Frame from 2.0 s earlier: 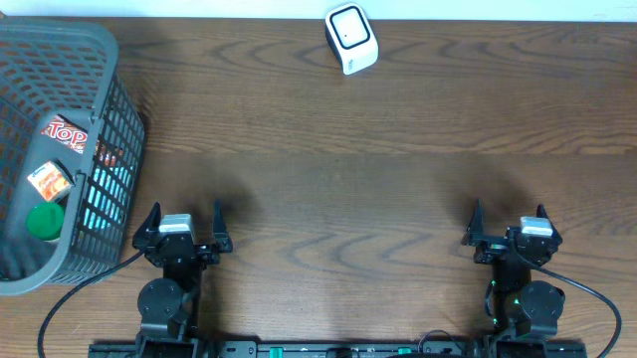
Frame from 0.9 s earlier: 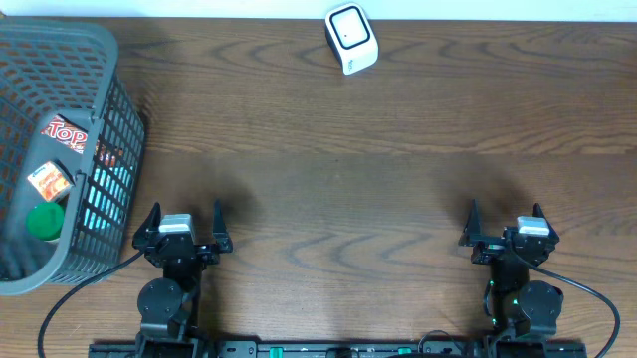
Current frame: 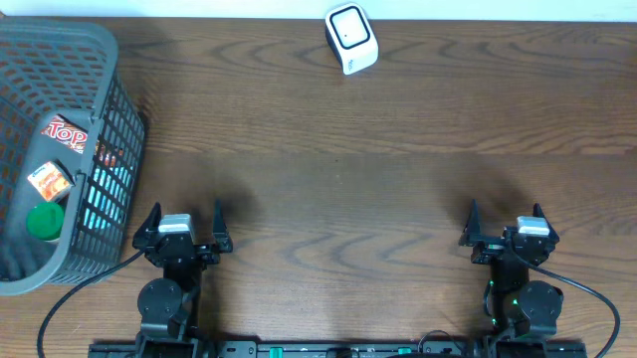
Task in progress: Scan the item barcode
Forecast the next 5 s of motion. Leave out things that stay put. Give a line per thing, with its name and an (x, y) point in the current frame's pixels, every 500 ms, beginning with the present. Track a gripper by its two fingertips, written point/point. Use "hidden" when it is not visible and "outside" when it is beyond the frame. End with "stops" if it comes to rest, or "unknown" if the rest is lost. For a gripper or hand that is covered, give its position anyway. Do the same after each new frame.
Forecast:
robot's left gripper: (160, 205)/(216, 202) (178, 207)/(231, 209) (188, 170)/(242, 179) (212, 154)/(263, 169) (162, 108)/(225, 113) outside/(45, 95) outside/(41, 150) outside/(39, 193) (17, 247)/(53, 204) (40, 258)/(75, 220) (49, 272)/(83, 231)

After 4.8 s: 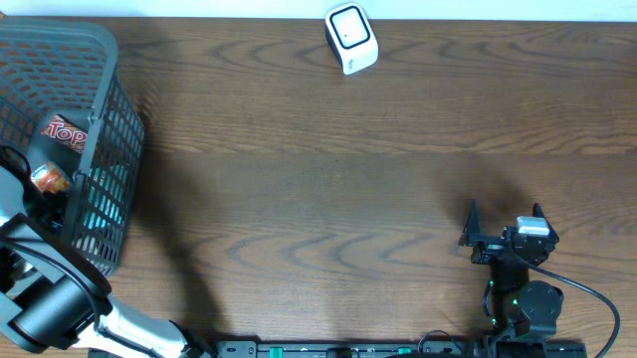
green-lidded white jar: hidden hidden hidden hidden hidden hidden hidden (125, 89) hidden hidden (251, 150)
robot's left gripper: (43, 264)/(78, 224) (61, 282)/(90, 240) (71, 286)/(102, 243) (79, 285)/(101, 243) (70, 282)/(86, 251) (29, 235)/(48, 201) (13, 160)/(43, 122) (90, 122)/(130, 97) (196, 114)/(238, 103) (230, 157)/(266, 148) (237, 158)/(272, 149)

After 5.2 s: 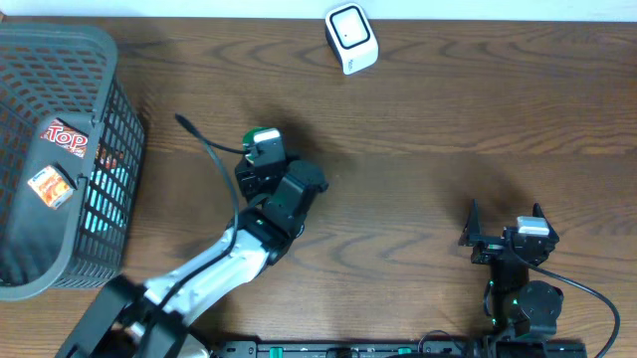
green-lidded white jar: (261, 150) (267, 159) (274, 167) (285, 166) stops
robot's left gripper: (247, 156)/(280, 148) (259, 162)/(290, 158) (253, 166)/(293, 161) (264, 163)/(309, 163) (210, 161)/(267, 153) (72, 155)/(137, 122) outside/(37, 103) outside/(25, 137) (16, 192)/(57, 155) (17, 206)/(57, 174) (33, 205)/(72, 175)

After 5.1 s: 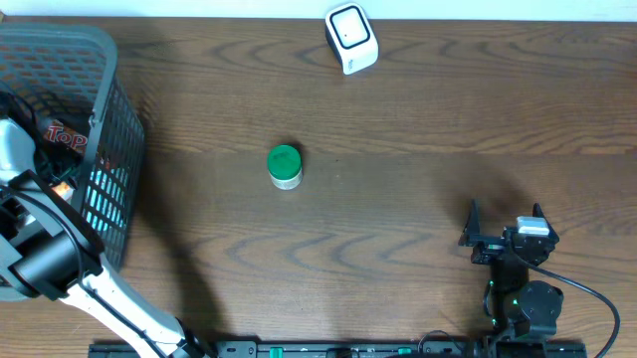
small orange packet: (52, 187) (55, 191) (57, 196) hidden (156, 109) (336, 130) (362, 177) (364, 182) stops
robot's left gripper: (33, 205)/(72, 175) (51, 199)/(69, 185) (35, 198)/(53, 180) (3, 155)/(23, 130) (159, 126)/(183, 113) (333, 142)/(356, 142) (352, 180)/(376, 184) (344, 130)/(392, 144) (144, 77)/(215, 67) outside/(29, 123) (34, 203)/(54, 149)

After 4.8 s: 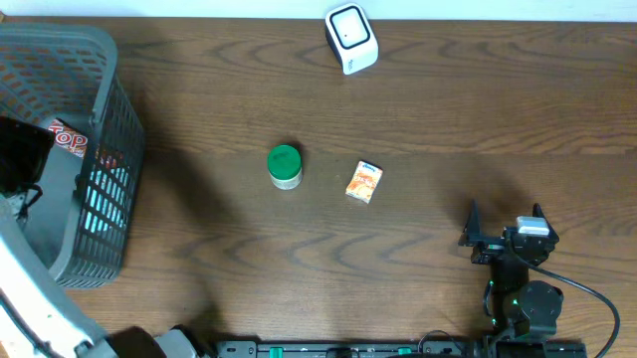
light teal wipes pack: (104, 200) (104, 200) (104, 200) (104, 200) (104, 200) (102, 199) (81, 177) (95, 156) (120, 136) (134, 124) hidden
robot's left gripper: (22, 201)/(45, 144) (45, 216)/(61, 164) (74, 234)/(87, 185) (89, 244)/(102, 197) (94, 246)/(105, 200) (103, 218)/(104, 215) (83, 208)/(83, 205) (24, 178)/(25, 175) (40, 156)/(41, 153) (174, 137)/(175, 136) (302, 137)/(303, 136)

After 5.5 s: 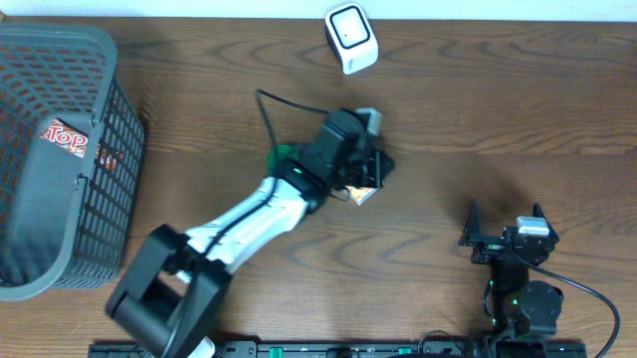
robot's left gripper: (395, 165)/(396, 165) (391, 168)/(412, 171) (334, 118)/(375, 125) (249, 87)/(301, 99) (57, 114)/(121, 91) outside/(1, 79) (17, 149)/(50, 106) (55, 146)/(94, 115) (57, 151)/(90, 116) (55, 143)/(82, 105) (55, 143)/(82, 105)

